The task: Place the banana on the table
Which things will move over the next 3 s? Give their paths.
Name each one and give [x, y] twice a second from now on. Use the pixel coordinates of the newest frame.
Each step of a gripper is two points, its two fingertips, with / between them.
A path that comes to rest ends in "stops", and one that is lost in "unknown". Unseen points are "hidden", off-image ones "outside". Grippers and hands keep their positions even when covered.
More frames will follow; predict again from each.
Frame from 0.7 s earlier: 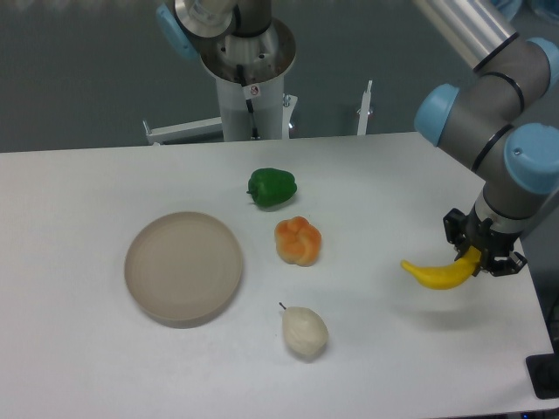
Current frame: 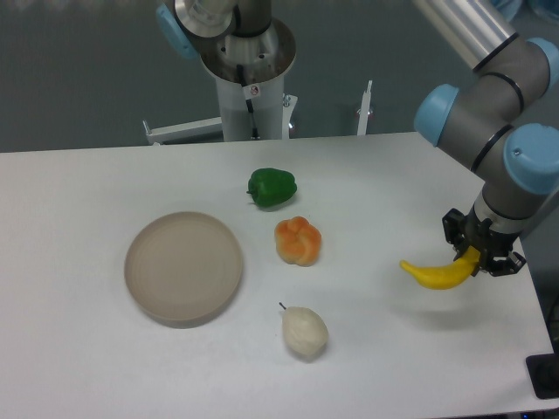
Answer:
yellow banana: [452, 271] [419, 242] [384, 214] [360, 200] [356, 201] stops
gripper: [474, 270]/[461, 260] [455, 255]/[443, 244] [403, 222]/[395, 210] [371, 206]/[364, 194] [372, 210]/[359, 190] [399, 223]/[374, 188] [440, 261]/[407, 226]

